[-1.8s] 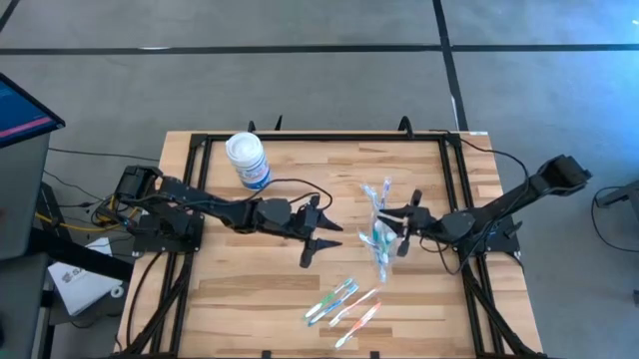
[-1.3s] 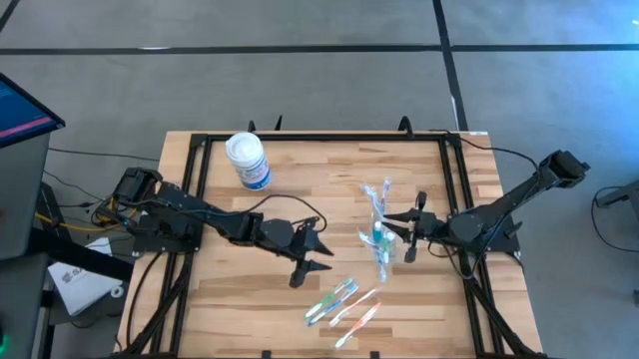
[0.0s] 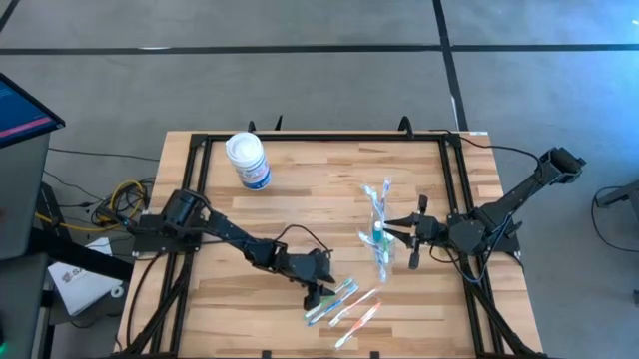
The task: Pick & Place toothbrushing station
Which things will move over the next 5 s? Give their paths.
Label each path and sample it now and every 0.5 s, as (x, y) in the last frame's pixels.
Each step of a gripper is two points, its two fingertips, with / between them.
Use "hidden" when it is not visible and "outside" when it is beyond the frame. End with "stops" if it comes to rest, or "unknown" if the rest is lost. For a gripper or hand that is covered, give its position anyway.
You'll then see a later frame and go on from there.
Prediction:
green and white toothbrush: (327, 299) (327, 299) (327, 299) (331, 291) (335, 283) (339, 273) (346, 253) (354, 232) (355, 222) stops
robot's left gripper: (335, 283)/(335, 294) (336, 280)/(337, 291) (340, 283)/(341, 294) (340, 287)/(340, 288) (343, 285)/(343, 285) (350, 269)/(350, 269) (358, 245)/(358, 245) (362, 225)/(362, 225) (363, 214)/(363, 214) stops
robot's right gripper: (384, 228)/(385, 223) (384, 228)/(385, 223) (384, 228)/(385, 223) (384, 228)/(385, 223) (384, 228)/(385, 223) (384, 228)/(385, 223) (383, 228)/(384, 223) (377, 229)/(377, 224) (371, 226)/(371, 221) (366, 225)/(366, 217) (359, 221)/(360, 208)

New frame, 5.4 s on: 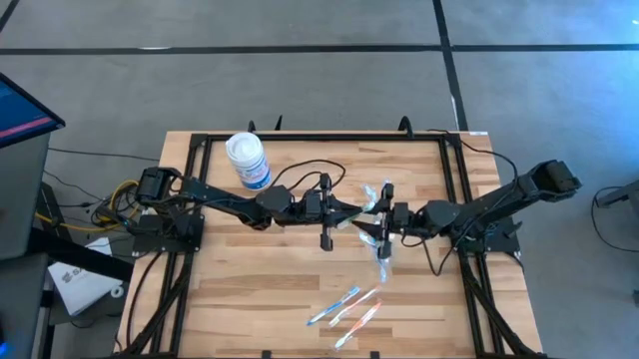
green and white toothbrush: (356, 216) (358, 216) (370, 206) (389, 198) (393, 199) (394, 202) (392, 206) (387, 209) stops
robot's left gripper: (362, 209)/(362, 209) (362, 209)/(362, 209) (349, 208)/(349, 213) (339, 231)/(339, 235) stops
robot's right gripper: (351, 220)/(352, 209) (349, 214)/(349, 213) (362, 204)/(362, 203) (386, 192)/(387, 191) (392, 194)/(392, 194) (391, 199)/(391, 198) (389, 203)/(389, 202) (383, 207)/(384, 206) (381, 209)/(382, 208) stops

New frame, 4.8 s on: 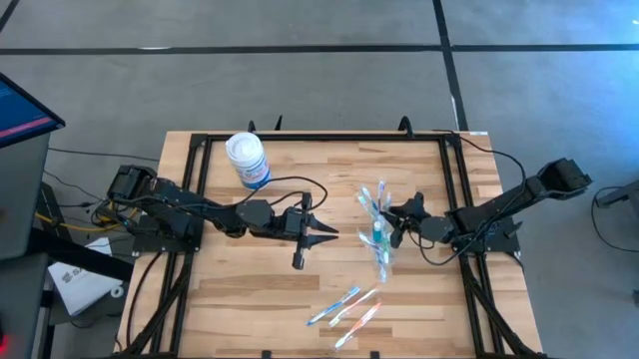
robot's left gripper: (339, 233)/(339, 236) (339, 233)/(339, 236) (339, 233)/(339, 236) (339, 233)/(339, 237) (339, 234)/(338, 238) (339, 234)/(338, 238) (339, 234)/(338, 238) (337, 240)/(337, 243) (327, 279)/(326, 282) (324, 288)/(323, 296) (333, 293)/(333, 302)

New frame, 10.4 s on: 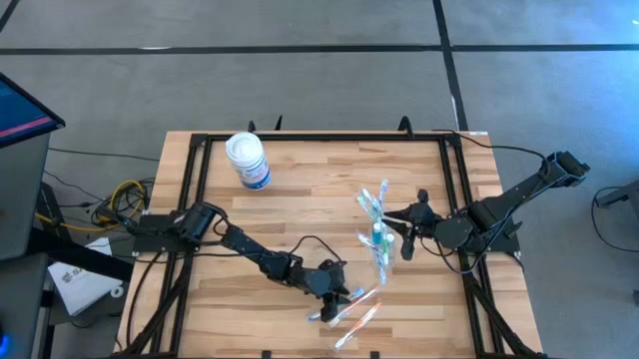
blue and white toothbrush: (336, 304) (342, 296) (348, 288) (353, 272) (356, 249) (359, 232) (361, 224) (364, 219) (367, 217) stops
robot's left gripper: (348, 294)/(349, 302) (348, 296)/(348, 296) (355, 289)/(355, 289) (359, 278)/(359, 278) (359, 249)/(359, 249) (365, 224)/(365, 224) (367, 215)/(367, 215) (371, 211)/(371, 211) stops
robot's right gripper: (382, 219)/(384, 214) (380, 221)/(382, 216) (378, 222)/(380, 217) (378, 222)/(380, 217) (377, 222)/(378, 216) (373, 225)/(374, 219) (371, 225)/(373, 215) (370, 224)/(372, 209) (370, 221)/(371, 211) stops

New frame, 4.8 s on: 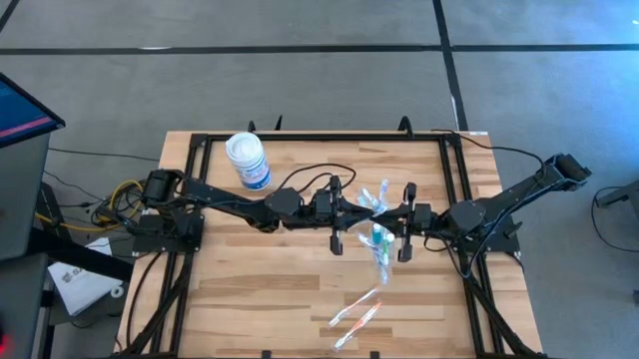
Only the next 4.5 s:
blue and white toothbrush: (368, 217) (373, 216) (382, 211) (394, 201) (401, 194) (398, 197) (397, 201) (395, 204) (393, 207) (392, 209)
robot's left gripper: (374, 211)/(374, 212) (373, 209)/(373, 214) (373, 230)/(373, 236) (367, 256)/(367, 260) (359, 279)/(358, 283) (351, 291)/(350, 295) stops
robot's right gripper: (370, 216)/(370, 216) (372, 217)/(372, 217) (384, 211)/(384, 211) (397, 199)/(397, 199) (403, 194)/(403, 194) (401, 194)/(401, 194) (398, 201)/(398, 201) (397, 203)/(397, 203) (395, 207)/(395, 207) (393, 210)/(393, 210)

